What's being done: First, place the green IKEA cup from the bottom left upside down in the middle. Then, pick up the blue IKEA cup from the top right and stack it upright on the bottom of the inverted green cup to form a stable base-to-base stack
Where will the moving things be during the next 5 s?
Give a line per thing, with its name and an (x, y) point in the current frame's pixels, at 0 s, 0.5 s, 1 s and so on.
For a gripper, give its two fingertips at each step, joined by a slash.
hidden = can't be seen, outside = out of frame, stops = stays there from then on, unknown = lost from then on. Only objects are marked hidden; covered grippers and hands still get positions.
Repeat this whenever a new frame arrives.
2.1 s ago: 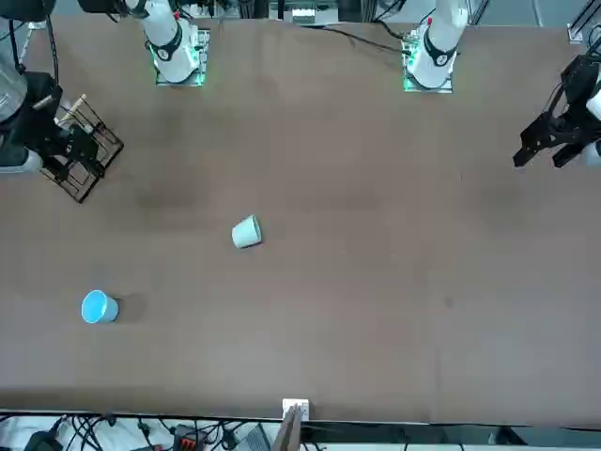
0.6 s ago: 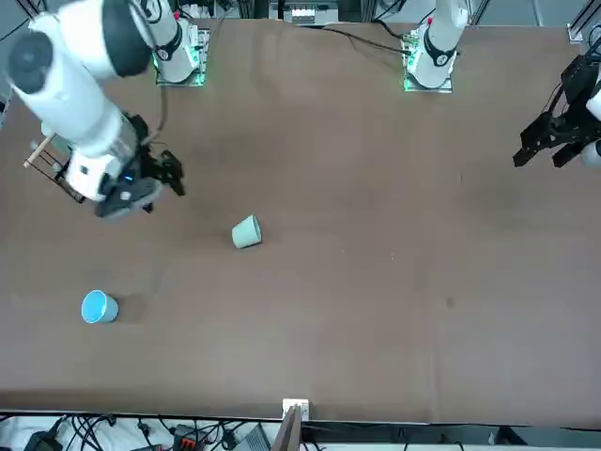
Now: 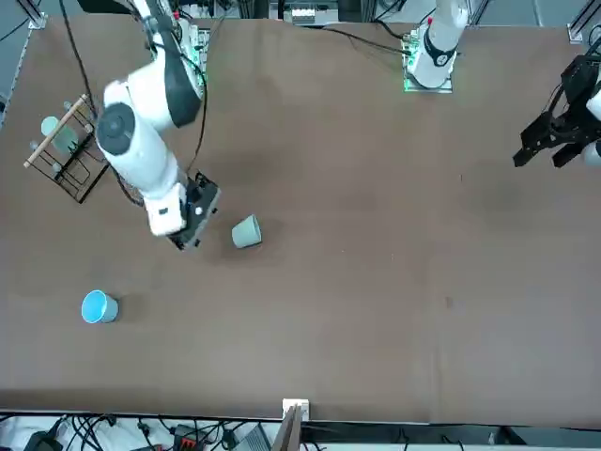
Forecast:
left gripper: (215, 209)/(195, 241) (224, 225)/(217, 259) (227, 228)/(228, 264) (234, 225)/(237, 259) (240, 222)/(245, 254) (244, 220)/(249, 252) (245, 221)/(250, 249) (246, 222)/(251, 248) (247, 224)/(252, 249) (246, 223)/(250, 253) (245, 222)/(248, 257)

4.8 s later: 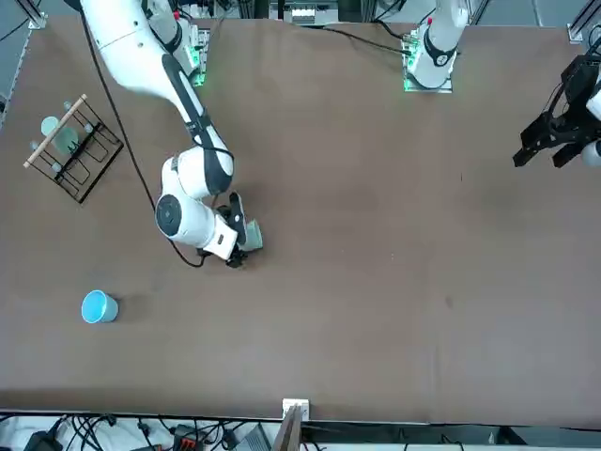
pale green cup: (249, 236) (249, 238) (250, 237) (251, 237) (222, 240) (191, 242) hidden (174, 210) (173, 212) stops
left gripper: (244, 221)/(248, 256) (245, 223)/(249, 257) (247, 222)/(251, 256) (248, 224)/(252, 254) (222, 227)/(222, 254) (189, 225)/(179, 250) (174, 210)/(158, 233) (177, 201)/(167, 225) (177, 200)/(168, 225) (179, 200)/(171, 227) (190, 201)/(181, 231)

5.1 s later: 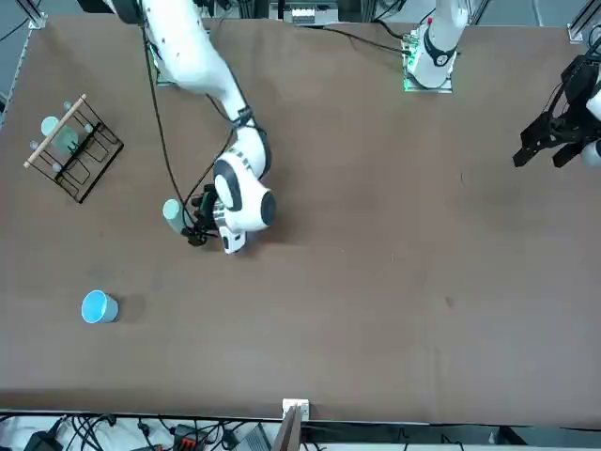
blue cup: (99, 307) (99, 307) (99, 307) (99, 307) (99, 307) (99, 307) (99, 309) (102, 302) (107, 287) (128, 252) (144, 223)
left gripper: (193, 201)/(183, 232) (188, 202)/(179, 231) (139, 229)/(116, 246) (116, 253)/(90, 268) (105, 280)/(84, 291) (115, 289)/(97, 301) (115, 291)/(100, 302) (113, 285)/(100, 294) (117, 270)/(104, 279) (139, 238)/(125, 245) (155, 211)/(141, 217)

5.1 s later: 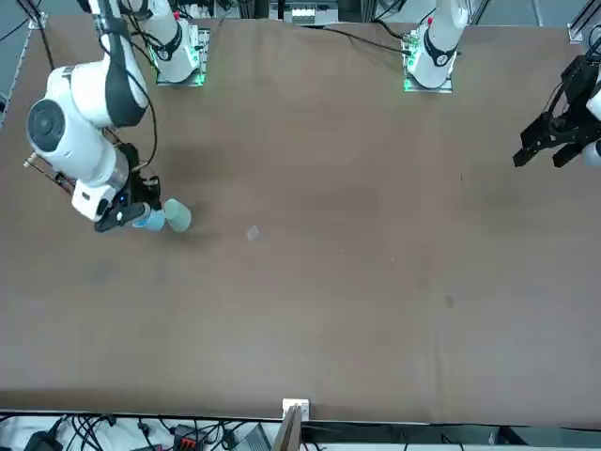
blue cup: (146, 217) (154, 204) (156, 202) (160, 202) (162, 201) stops
left gripper: (158, 206)/(144, 211) (166, 194)/(151, 200) (168, 193)/(153, 197) (171, 194)/(157, 197) (175, 194)/(160, 197) (175, 195)/(160, 197) (175, 195)/(160, 198) (178, 194)/(162, 196) (179, 193)/(160, 196) stops

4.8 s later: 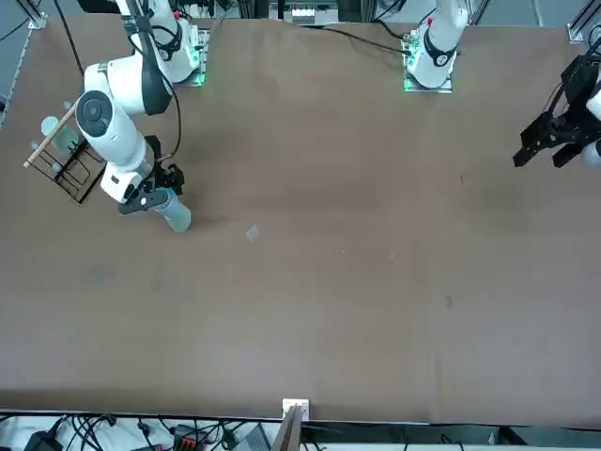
left gripper: (180, 193)/(156, 195) (180, 193)/(155, 195) (178, 193)/(154, 196) (177, 194)/(152, 196) (176, 194)/(151, 197) (176, 195)/(151, 197) (176, 195)/(150, 197) (167, 195)/(139, 198) (156, 195)/(125, 200) (145, 195)/(111, 201) (135, 183)/(99, 189)

